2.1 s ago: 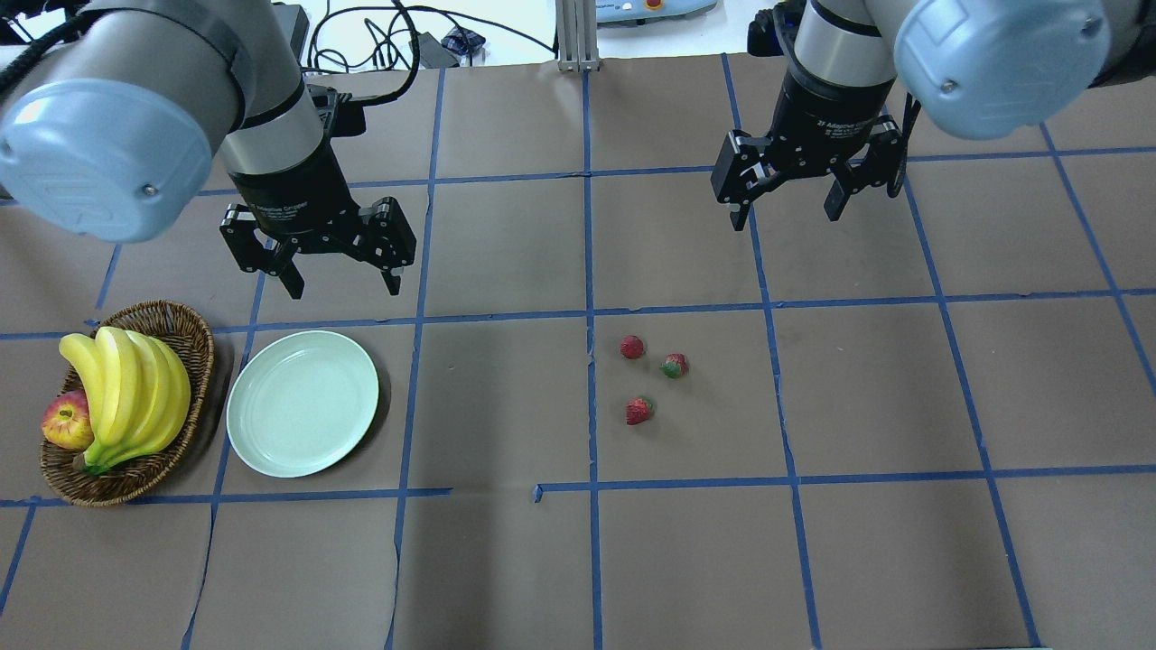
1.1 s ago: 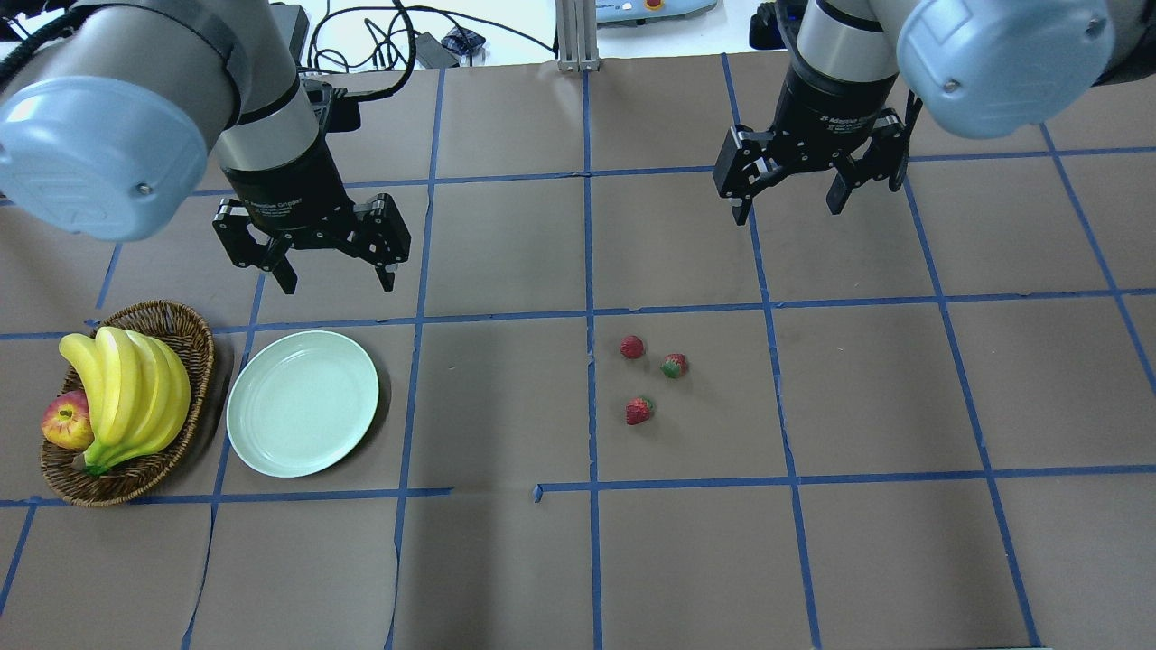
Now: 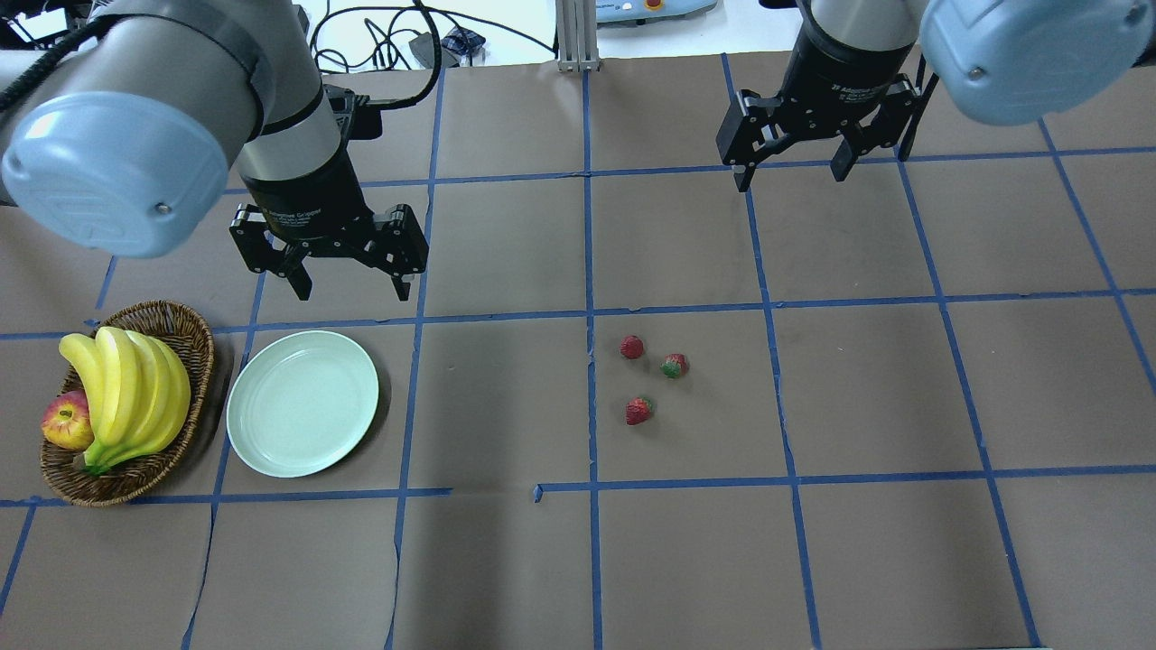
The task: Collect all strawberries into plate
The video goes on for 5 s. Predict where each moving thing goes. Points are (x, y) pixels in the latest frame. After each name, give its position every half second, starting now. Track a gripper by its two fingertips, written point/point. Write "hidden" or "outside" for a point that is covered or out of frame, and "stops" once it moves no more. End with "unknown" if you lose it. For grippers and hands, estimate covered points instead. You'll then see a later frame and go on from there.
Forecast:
robot's left gripper: (313, 295)/(403, 294) (309, 293)/(398, 291) (309, 297)/(397, 295) (314, 301)/(401, 299) (332, 299)/(413, 296) (331, 284)/(409, 279) (306, 255)/(388, 246) (308, 264)/(390, 255) (311, 270)/(392, 261) stops
robot's right gripper: (743, 184)/(832, 175) (748, 206)/(836, 196) (748, 215)/(835, 207) (740, 239)/(825, 232) (724, 266)/(805, 260) (687, 319)/(760, 310) (680, 368)/(747, 360) (662, 357)/(728, 357) (657, 358)/(722, 359) (654, 366)/(717, 367) (660, 369)/(707, 370)

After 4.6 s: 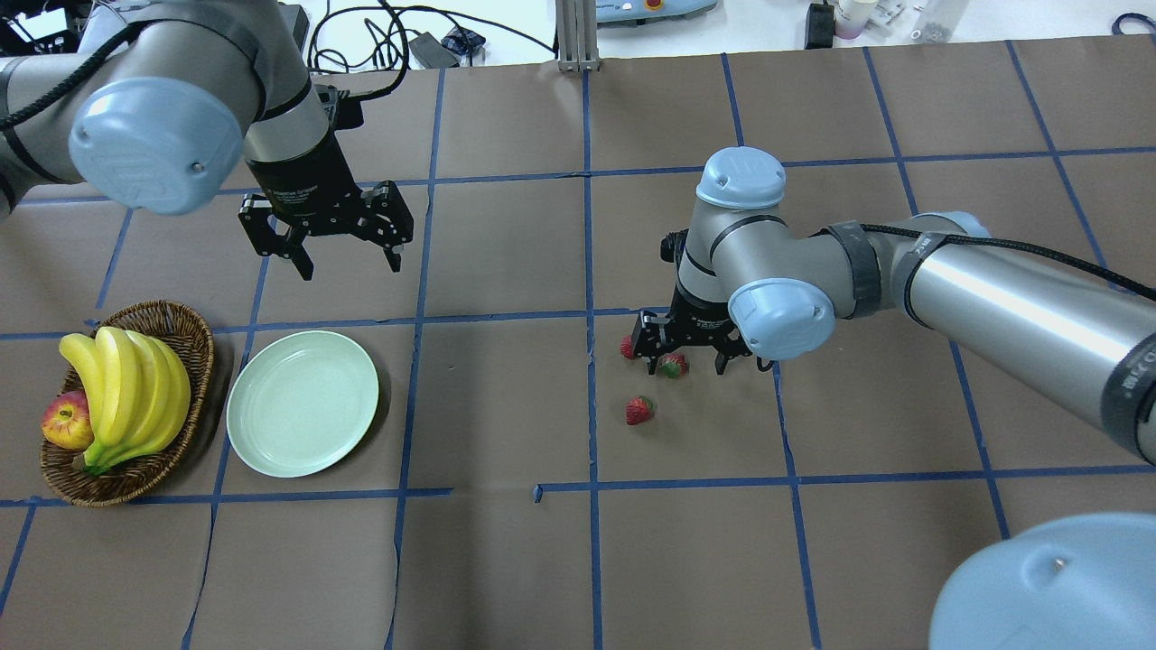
red strawberry with green cap: (674, 365) (678, 358) (682, 352) (631, 335) (566, 315) (544, 332) (529, 376) (520, 408) stops
robot's left gripper: (315, 275)/(395, 267) (315, 277)/(395, 268) (315, 277)/(395, 268) (308, 273)/(389, 264) (281, 269)/(363, 256) stops
robot's right gripper: (654, 367)/(717, 367) (661, 370)/(706, 371) (670, 363)/(692, 364) (648, 310)/(671, 312) (557, 313)/(581, 314) (528, 339)/(551, 339) (525, 351)/(561, 352) (514, 354)/(568, 354) (516, 334)/(585, 336) (552, 321)/(620, 317) (588, 326)/(655, 314)

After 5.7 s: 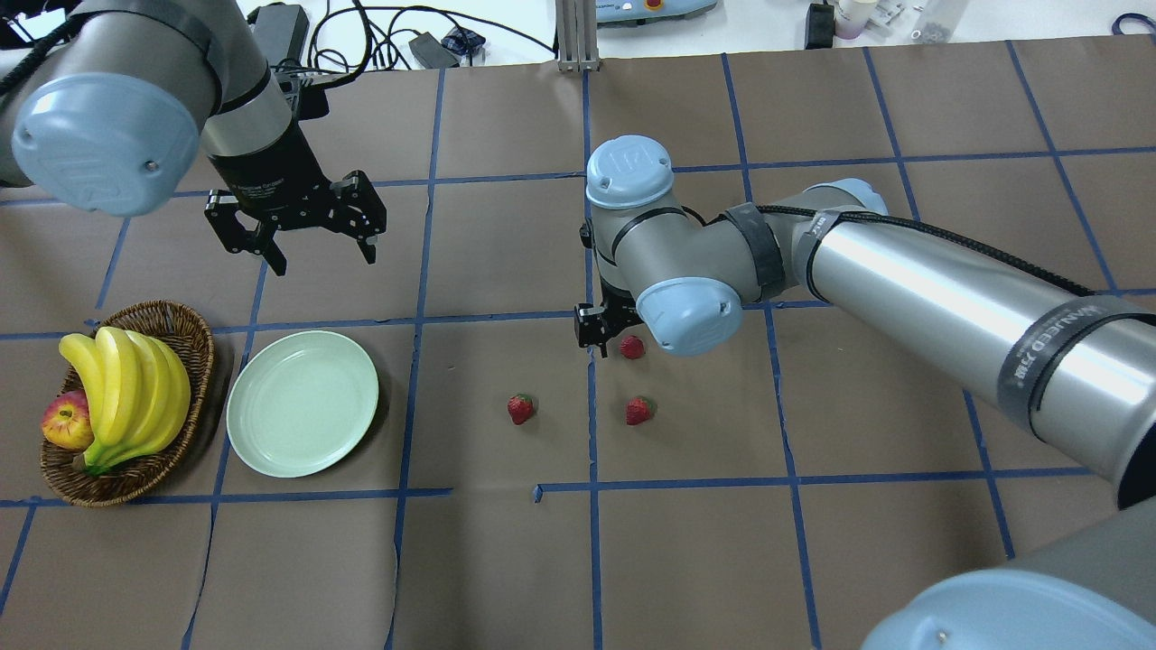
round red strawberry: (632, 347) (632, 347) (632, 347) (632, 347) (614, 331) (595, 317) (571, 337) (556, 351) stops
robot's right gripper: (608, 349)/(670, 334) (609, 351)/(665, 337) (610, 352)/(661, 339) (615, 347)/(651, 338) (619, 335)/(640, 330) (584, 314)/(605, 311) (550, 340)/(571, 337) (540, 348)/(570, 344) (530, 340)/(595, 331) (580, 368)/(648, 350) (607, 423)/(675, 406)

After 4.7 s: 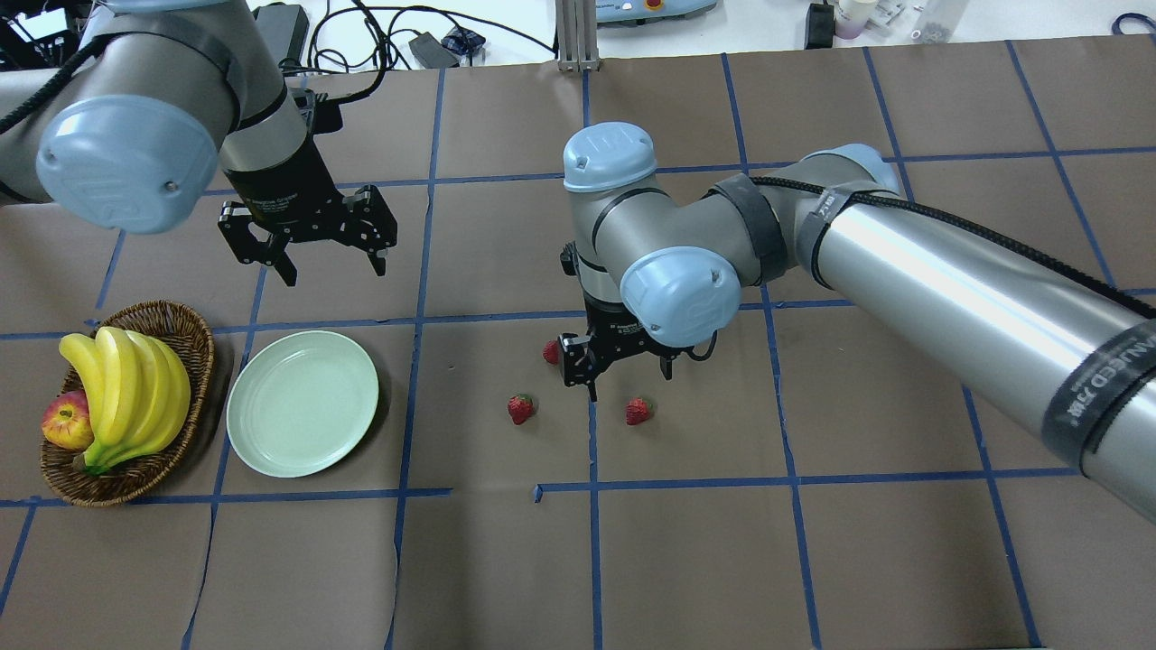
red strawberry: (638, 410) (638, 410) (638, 410) (638, 410) (638, 410) (642, 407) (638, 387) (621, 344) (584, 297) (542, 294) (515, 314)
robot's right gripper: (596, 392)/(664, 373) (612, 431)/(680, 416) (614, 421)/(681, 413) (611, 414)/(677, 412) (615, 423)/(680, 421) (626, 424)/(666, 423) (635, 414)/(655, 414) (617, 361)/(637, 360) (581, 317)/(601, 317) (529, 304)/(549, 304) (506, 329)/(525, 328)

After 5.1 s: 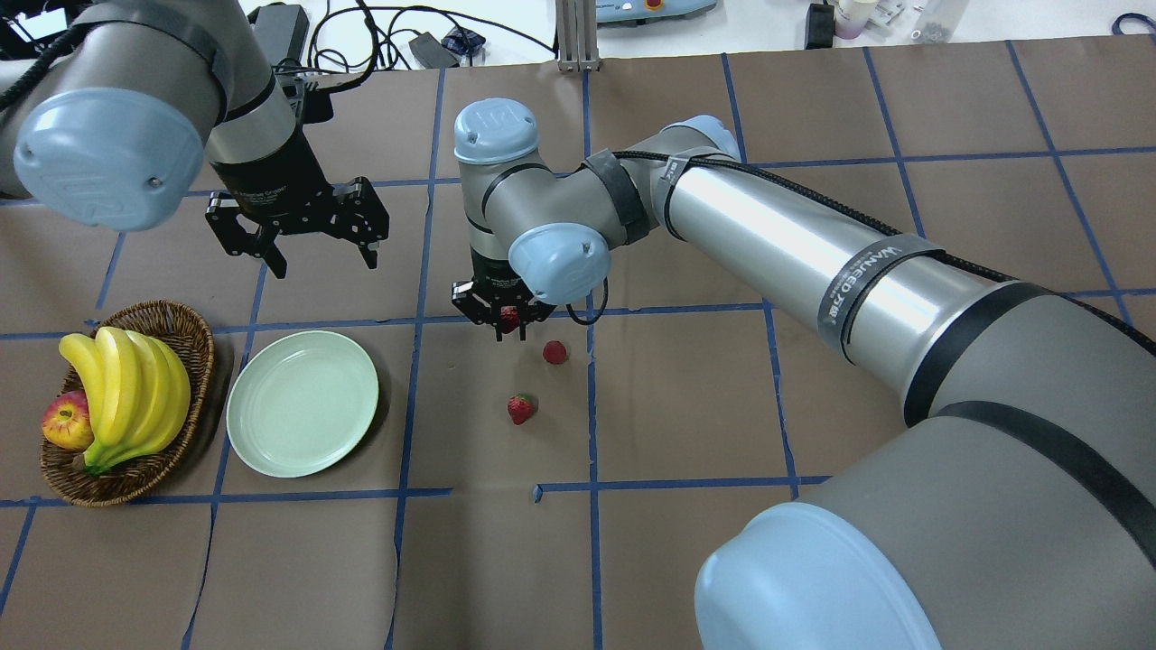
red strawberry: (509, 318) (506, 331) (509, 345) stops
robot's left gripper: (288, 273)/(371, 263) (289, 273)/(371, 263) (289, 275)/(372, 265) (290, 275)/(373, 266) (297, 271)/(378, 261) (326, 272)/(405, 259) (379, 273)/(453, 264) (428, 289)/(496, 284) (458, 311)/(521, 313) (473, 330)/(531, 335) (477, 337)/(530, 343)
robot's right gripper: (504, 334)/(523, 333) (500, 347)/(520, 346) (494, 357)/(532, 355) (482, 337)/(551, 332) (543, 296)/(621, 290) (678, 255)/(766, 245) (754, 223)/(845, 216) (768, 222)/(859, 215) (767, 227)/(857, 221) stops

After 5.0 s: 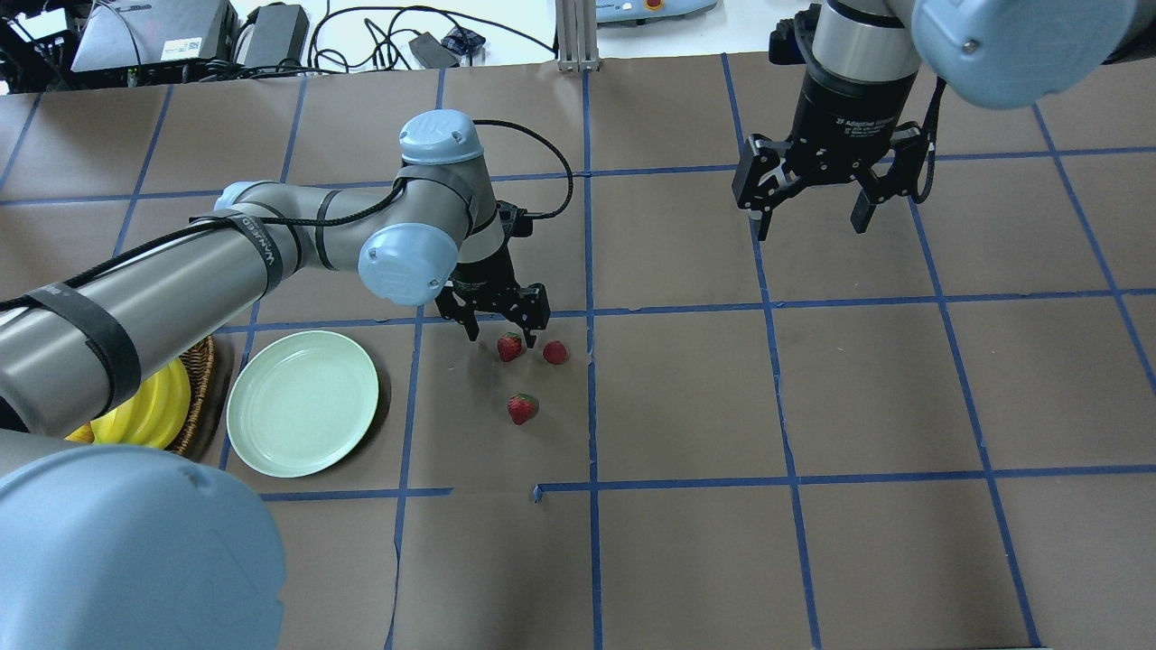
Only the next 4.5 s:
red strawberry: (509, 345) (504, 342) (491, 336) (479, 331) (363, 334) (267, 364) (269, 392) stops
robot's left gripper: (476, 337)/(531, 342) (487, 344)/(522, 348) (492, 348)/(516, 350) (469, 334)/(491, 338) (350, 333)/(371, 341) (262, 363)/(281, 373) (246, 365)/(280, 380) (268, 348)/(323, 369) (354, 350)/(415, 366) (436, 370)/(496, 380)

